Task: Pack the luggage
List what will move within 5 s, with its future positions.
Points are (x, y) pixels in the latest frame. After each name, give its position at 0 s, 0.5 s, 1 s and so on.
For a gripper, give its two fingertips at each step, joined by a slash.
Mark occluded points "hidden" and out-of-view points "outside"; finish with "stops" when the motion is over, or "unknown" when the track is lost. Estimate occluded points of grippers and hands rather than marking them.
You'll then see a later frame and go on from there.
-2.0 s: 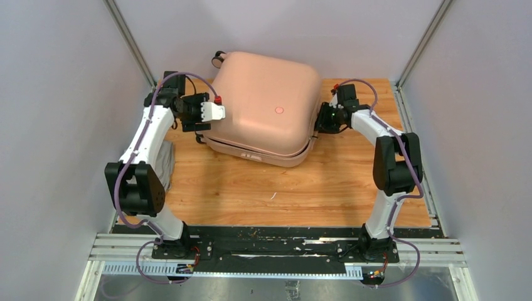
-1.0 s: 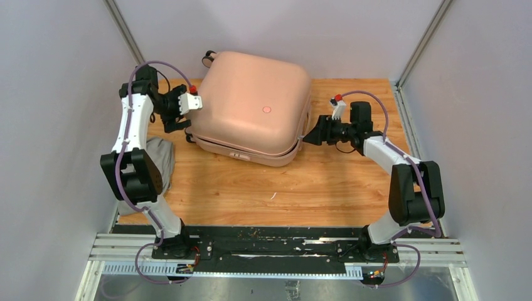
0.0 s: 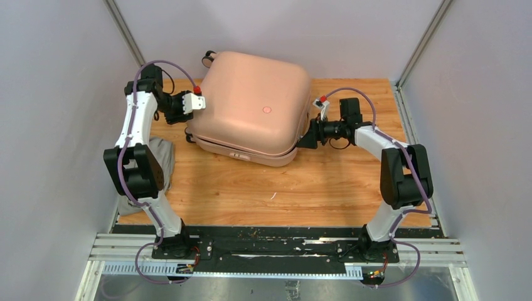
pink hard-shell suitcase: (250, 109) (250, 109) (250, 109) (250, 114) (249, 117) stops
robot's left gripper: (186, 110)/(187, 121) (186, 110)/(187, 121) (184, 107)/(186, 117) (182, 106)/(185, 117) (183, 114)/(183, 116) (199, 115)/(201, 137) (238, 195)/(234, 199) (254, 183)/(252, 185) (255, 179)/(253, 181) (255, 180)/(254, 182) (259, 176)/(258, 177)
robot's right gripper: (297, 145)/(302, 140) (299, 144)/(299, 143) (301, 144)/(301, 144) (297, 153)/(297, 153) (291, 166)/(291, 166) (288, 170)/(288, 170) (287, 170)/(287, 170) (288, 169)/(288, 169) (285, 171)/(285, 171) (281, 174)/(282, 174) (285, 173)/(296, 164)

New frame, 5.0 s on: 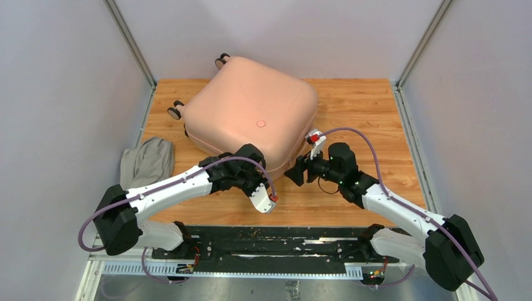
robot's left gripper: (259, 175)/(258, 177) (259, 175)/(258, 177) (259, 175)/(258, 177) (259, 175)/(258, 177) (260, 174)/(259, 175) (262, 173)/(261, 173) (259, 173)/(259, 173) (265, 156)/(253, 174) (198, 104)/(199, 130) (181, 100)/(183, 123) (186, 108)/(186, 120)
robot's right gripper: (285, 173)/(296, 164) (292, 165)/(299, 158) (286, 169)/(290, 163) (286, 164)/(288, 162) (288, 164)/(288, 164) (286, 165)/(286, 165) (279, 170)/(279, 170) (285, 170)/(291, 166) (293, 161)/(303, 160) (299, 158)/(308, 157) (298, 161)/(307, 159)

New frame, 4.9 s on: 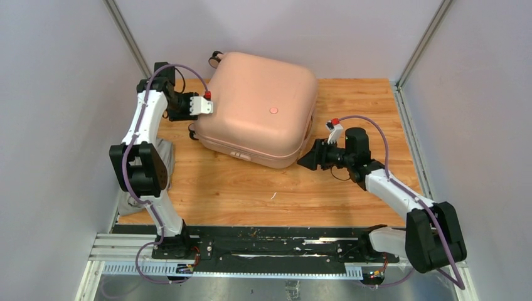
pink hard-shell suitcase: (256, 110) (256, 110) (255, 108) (255, 108) (257, 112) (261, 111) (263, 110) (249, 108) (239, 107) stops
robot's left gripper: (186, 108)/(185, 119) (185, 108)/(186, 119) (184, 102)/(185, 114) (184, 103)/(186, 115) (184, 106)/(186, 118) (189, 110)/(193, 122) (192, 114)/(197, 126) (182, 113)/(187, 125) (167, 123)/(174, 135) stops
robot's right gripper: (298, 161)/(307, 159) (299, 152)/(306, 149) (297, 150)/(300, 149) (300, 150)/(300, 150) (296, 159)/(296, 159) (299, 160)/(305, 159) (324, 146)/(331, 150) (310, 134)/(316, 137) (296, 140)/(302, 141) (300, 132)/(306, 129) (296, 139)/(299, 134)

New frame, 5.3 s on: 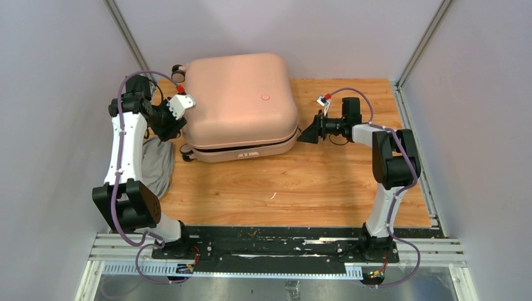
robot's right gripper: (298, 139)/(301, 134) (297, 132)/(299, 128) (298, 127)/(298, 125) (298, 132)/(298, 132) (299, 132)/(299, 132) (297, 133)/(298, 132) (298, 134)/(298, 134) (292, 143)/(292, 143) (305, 143)/(313, 142) (301, 135)/(310, 131) (300, 132)/(304, 128)

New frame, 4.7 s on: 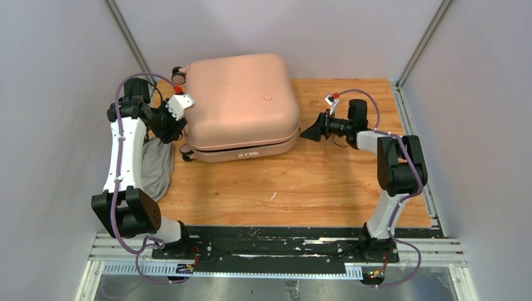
pink hard-shell suitcase: (241, 107) (241, 107) (241, 107) (241, 107) (241, 107) (241, 107) (240, 107) (235, 107) (229, 106) stops
robot's left gripper: (170, 126)/(178, 137) (170, 126)/(178, 136) (169, 125)/(177, 135) (170, 125)/(178, 136) (170, 124)/(178, 135) (169, 122)/(177, 133) (167, 123)/(175, 134) (157, 126)/(166, 136) stops
robot's right gripper: (301, 134)/(306, 131) (298, 128)/(301, 125) (298, 127)/(298, 125) (299, 129)/(299, 129) (300, 128)/(300, 128) (293, 134)/(293, 134) (303, 131)/(310, 128) (285, 136)/(290, 133) (297, 133)/(307, 128) (288, 131)/(292, 125) (285, 130)/(287, 124)

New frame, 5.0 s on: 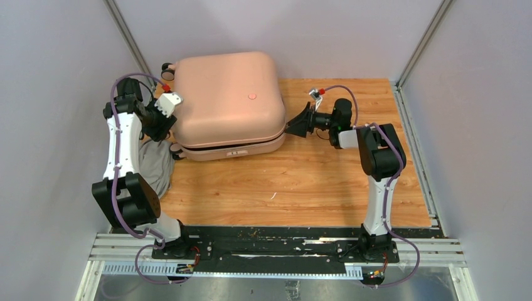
robot's right gripper: (285, 131)/(286, 124) (286, 130)/(286, 130) (286, 129)/(286, 129) (285, 129)/(285, 128) (286, 133)/(293, 126) (284, 130)/(288, 124) (283, 128)/(283, 128) (285, 128)/(285, 128) (278, 141)/(278, 141) (296, 120)/(307, 112) (293, 101)/(310, 101)

